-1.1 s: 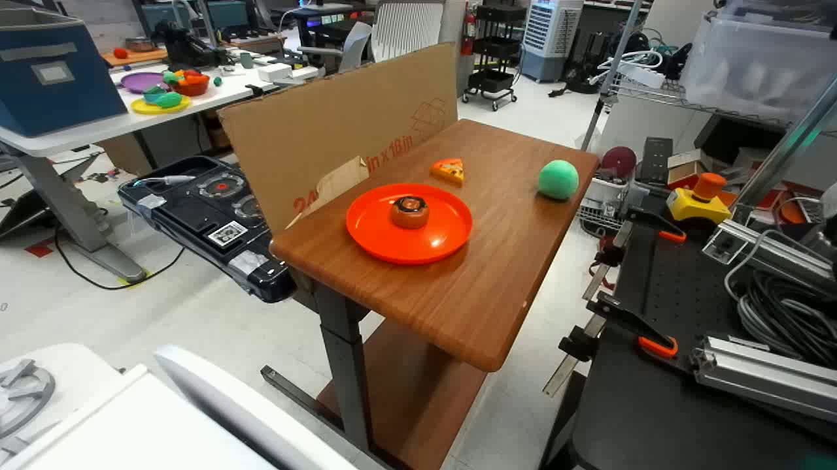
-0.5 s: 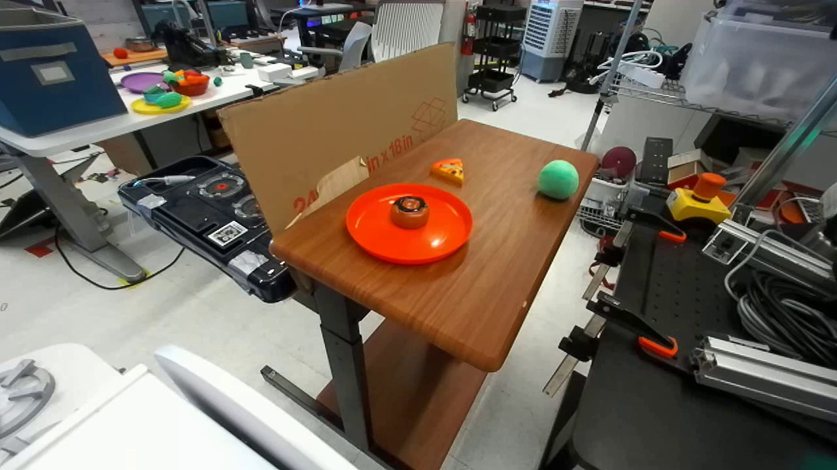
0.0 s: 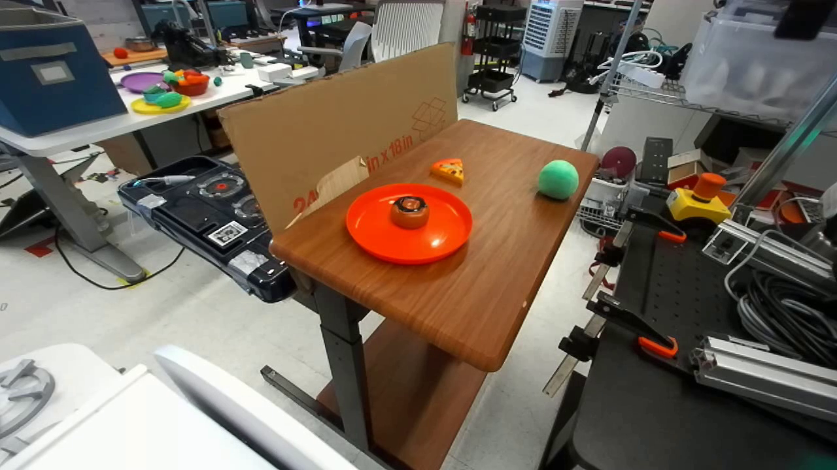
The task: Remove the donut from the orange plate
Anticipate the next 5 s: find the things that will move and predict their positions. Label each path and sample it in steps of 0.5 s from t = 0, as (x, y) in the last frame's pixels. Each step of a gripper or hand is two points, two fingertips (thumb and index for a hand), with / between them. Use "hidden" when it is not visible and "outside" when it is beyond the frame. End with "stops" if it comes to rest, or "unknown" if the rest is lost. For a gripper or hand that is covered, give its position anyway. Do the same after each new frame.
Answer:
brown toy donut: (409, 211) (409, 211) (409, 211) (409, 211) (409, 211) (409, 211) (403, 209) (414, 151) (467, 91) (494, 90) (491, 123)
human hand: outside (782, 131)/(774, 144) (789, 159)/(774, 174) (785, 187)/(766, 201) (783, 205)/(760, 212) (788, 216)/(761, 221) (816, 163)/(786, 189) (780, 152)/(758, 165) (758, 163)/(738, 173) (751, 200)/(733, 200) (759, 218)/(742, 221)
gripper: (794, 32)/outside (594, 36)/(543, 25) (502, 88)/(447, 100) (458, 139)/(407, 157) (442, 173)/(394, 197) (432, 194)/(388, 220) (419, 199)/(386, 218) (430, 146)/(393, 161) (483, 86)/(448, 89) (511, 92)/(480, 92) (506, 127)/(476, 128)

